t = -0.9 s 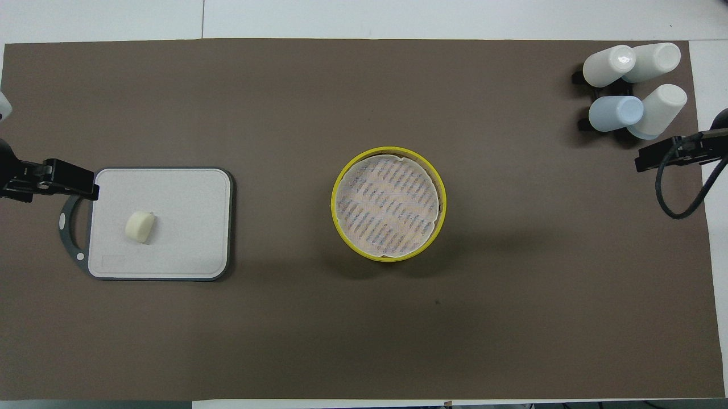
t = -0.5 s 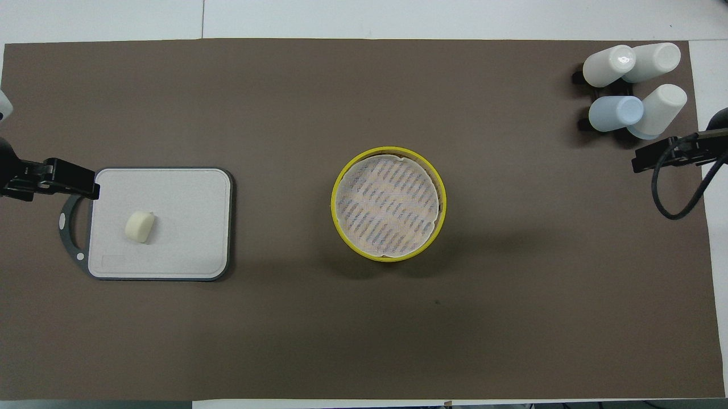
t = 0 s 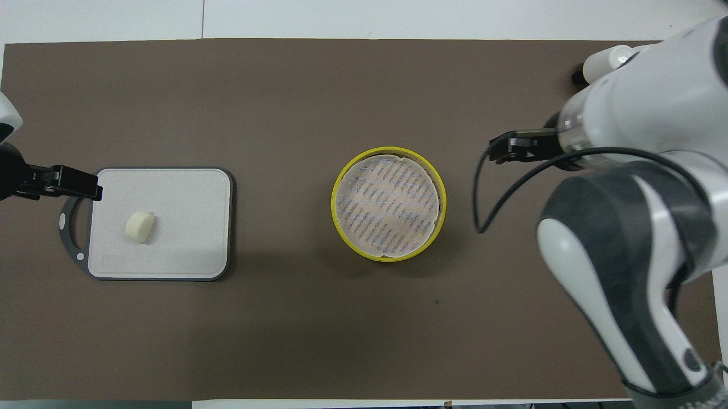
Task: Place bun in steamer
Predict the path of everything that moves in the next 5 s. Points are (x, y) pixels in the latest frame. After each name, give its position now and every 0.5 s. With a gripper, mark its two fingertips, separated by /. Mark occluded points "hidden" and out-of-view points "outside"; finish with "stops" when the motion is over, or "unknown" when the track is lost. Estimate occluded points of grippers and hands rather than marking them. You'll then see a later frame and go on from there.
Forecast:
pale bun: (140, 226) (140, 226) (140, 226) (140, 226) (146, 219) (210, 194) (288, 169) hidden hidden (379, 209) hidden
yellow-rimmed woven steamer lid: (389, 203) (389, 203) (389, 203) (389, 203) (458, 163) (571, 123) (661, 112) (666, 126) (649, 131) (580, 147) (450, 189)
robot's left gripper: (95, 192)/(34, 192) (145, 225)/(102, 217) (163, 227)/(124, 216) (164, 231)/(128, 220) (153, 228)/(139, 224) (200, 181)/(184, 182) (352, 175)/(336, 179) (384, 204)/(368, 208) (389, 198)/(351, 210) (249, 165)/(200, 182) (87, 191)/(31, 201)
robot's right gripper: (563, 157)/(506, 157) (398, 200)/(349, 197) (367, 213)/(322, 211) (352, 210)/(323, 208) (352, 200)/(347, 200) (526, 109)/(521, 110) (625, 115)/(620, 115) (618, 126)/(613, 126) (614, 132)/(608, 132) (514, 136)/(509, 136) (382, 178)/(377, 177)

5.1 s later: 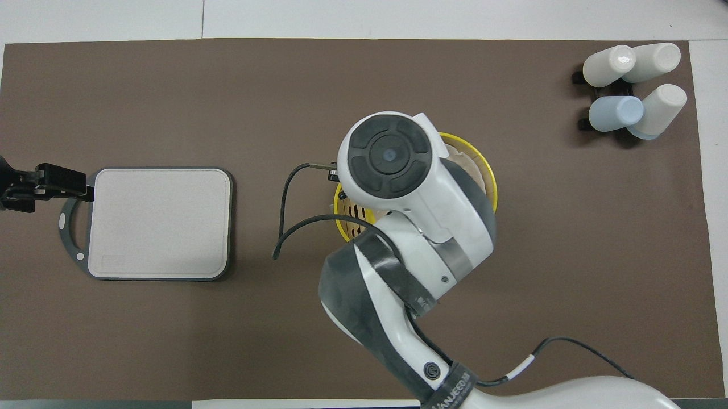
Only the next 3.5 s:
yellow-rimmed woven steamer lid: (436, 192) (395, 200) (390, 200) stops
robot's left gripper: (87, 194)/(30, 205) (82, 209)/(22, 215) (84, 206)/(20, 209) (77, 201)/(13, 204) stops
robot's right gripper: (370, 184)/(365, 183) (338, 189)/(333, 188) (333, 189)/(328, 188) (335, 192)/(331, 192) (347, 191)/(328, 188) (434, 149)/(383, 153) (629, 135)/(571, 146) (670, 151)/(613, 154)

